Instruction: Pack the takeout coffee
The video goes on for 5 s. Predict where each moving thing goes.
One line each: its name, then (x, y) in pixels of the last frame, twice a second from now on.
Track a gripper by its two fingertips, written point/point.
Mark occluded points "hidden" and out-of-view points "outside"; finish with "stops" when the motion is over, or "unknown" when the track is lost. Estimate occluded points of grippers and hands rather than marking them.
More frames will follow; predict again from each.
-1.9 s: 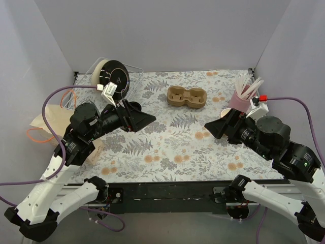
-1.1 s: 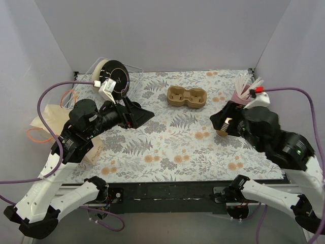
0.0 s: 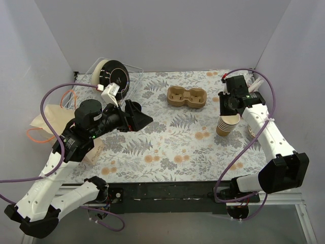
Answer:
brown paper cup: (229, 123) (229, 123) (229, 123) (230, 123) (234, 118) (227, 110) (217, 102) hidden hidden (180, 141) (180, 141)
robot's left gripper: (139, 119)/(153, 118) (138, 119)/(152, 118) (138, 119)/(152, 119) (138, 119)/(152, 119) (138, 120)/(152, 119) (137, 118)/(151, 118) (126, 114)/(144, 113) (119, 112)/(139, 110) (120, 113)/(139, 112) (120, 107)/(141, 107) (136, 108)/(146, 112)
robot's right gripper: (221, 113)/(224, 113) (220, 115)/(223, 114) (221, 117)/(222, 117) (223, 117)/(223, 117) (227, 113)/(227, 113) (235, 96)/(235, 96) (195, 114)/(195, 114) (178, 138)/(178, 138) (174, 141)/(174, 141) (171, 137)/(174, 136) (195, 135)/(198, 133)

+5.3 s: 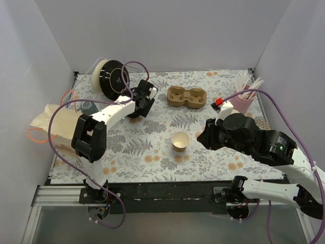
black cup lid: (134, 109) (134, 109) (134, 109) (134, 109) (134, 109) (153, 103) (165, 110) (166, 139) (163, 145) (160, 149) (161, 149)
robot's left gripper: (134, 110)/(142, 114) (137, 110)/(143, 114) (136, 111)/(141, 113) (138, 111)/(140, 112) (138, 110)/(140, 111) (154, 100)/(155, 100) (173, 110)/(174, 110) (167, 139)/(167, 140) (165, 145)/(165, 145) (166, 144)/(166, 144) (151, 89)/(160, 84)
robot's right gripper: (198, 138)/(201, 137) (197, 137)/(200, 136) (199, 138)/(202, 137) (200, 138)/(203, 137) (199, 138)/(202, 137) (196, 132)/(200, 130) (186, 131)/(193, 120) (174, 141)/(178, 122) (166, 148)/(166, 135) (166, 151)/(166, 146) (162, 148)/(163, 144)

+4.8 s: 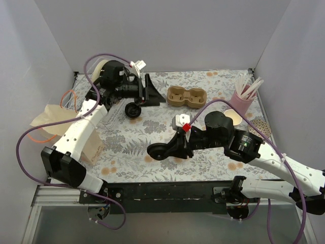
black cup lid: (158, 151) (168, 145) (178, 138) (180, 137) (179, 138) (180, 138) (180, 139) (182, 138) (182, 137) (184, 138) (185, 139)
robot's left gripper: (160, 105)/(166, 101) (137, 97)/(152, 93) (151, 128)/(163, 128) (160, 135)/(169, 135) (164, 137)/(171, 137) (165, 139)/(172, 139) (165, 140)/(172, 140) (166, 142)/(173, 142) stops
robot's right gripper: (163, 153)/(163, 148) (177, 130)/(179, 129) (182, 137)/(184, 137) (182, 136)/(184, 136) (181, 137)/(183, 138) (182, 137)/(184, 138) (182, 137)/(184, 138) (183, 136)/(185, 137) (185, 136)/(187, 137) (187, 138)/(189, 139) (190, 139)/(193, 141)

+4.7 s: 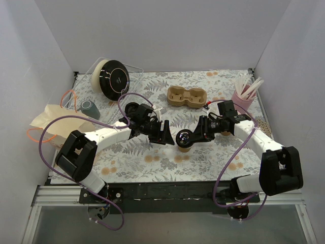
robot's left gripper: (166, 144)/(174, 144) (167, 140)/(176, 140) (169, 136)/(179, 136) (173, 135)/(181, 136) (168, 144)/(178, 143) (171, 138)/(180, 138) (173, 141)/(180, 141) (173, 141)/(180, 141) (174, 142)/(180, 142) stops
robot's right gripper: (189, 139)/(192, 141) (192, 140)/(195, 142) (195, 137)/(199, 139) (193, 135)/(197, 136) (192, 136)/(196, 137) (196, 135)/(198, 136) (195, 142)/(197, 143) (192, 144)/(195, 145) (193, 146)/(194, 147) (193, 146)/(194, 146) (197, 136)/(199, 137)

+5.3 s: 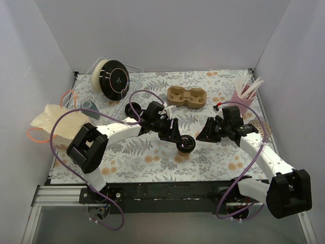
brown paper cup: (186, 146) (186, 146) (186, 146) (185, 146) (184, 145) (183, 145) (182, 146) (182, 146) (181, 146) (181, 145) (177, 145)
black cup lid: (186, 143) (186, 143) (186, 143) (186, 143) (184, 143) (183, 143) (182, 143) (182, 143) (181, 143) (181, 143) (177, 143)
robot's left gripper: (176, 142)/(182, 143) (176, 142)/(182, 143) (177, 143)/(182, 143) (175, 145)/(181, 144) (171, 146)/(179, 144) (167, 144)/(179, 141) (166, 144)/(179, 141) (165, 141)/(175, 139) (164, 142)/(173, 141) (164, 144)/(171, 142) (158, 138)/(169, 137)
robot's right gripper: (197, 138)/(199, 139) (195, 139)/(197, 140) (196, 141)/(197, 141) (193, 136)/(194, 136) (189, 126)/(197, 127) (187, 135)/(197, 137) (184, 140)/(194, 142) (184, 143)/(192, 145) (184, 144)/(190, 145) (183, 144)/(188, 145) (179, 142)/(184, 141)

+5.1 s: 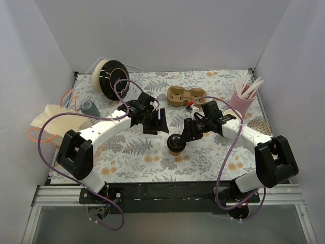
robot's left gripper: (157, 134)/(168, 132) (157, 140)/(167, 139) (160, 139)/(168, 139) (161, 141)/(168, 141) (161, 133)/(171, 133) (159, 128)/(172, 129) (155, 125)/(171, 126) (157, 142)/(166, 141) (161, 148)/(170, 146) (161, 150)/(170, 148) (159, 150)/(169, 148)
robot's right gripper: (179, 142)/(183, 141) (179, 143)/(183, 141) (179, 143)/(182, 141) (179, 144)/(182, 143) (179, 142)/(183, 141) (179, 142)/(186, 143) (181, 129)/(189, 129) (185, 131)/(189, 130) (179, 135)/(186, 134) (177, 133)/(181, 132) (176, 136)/(182, 134)

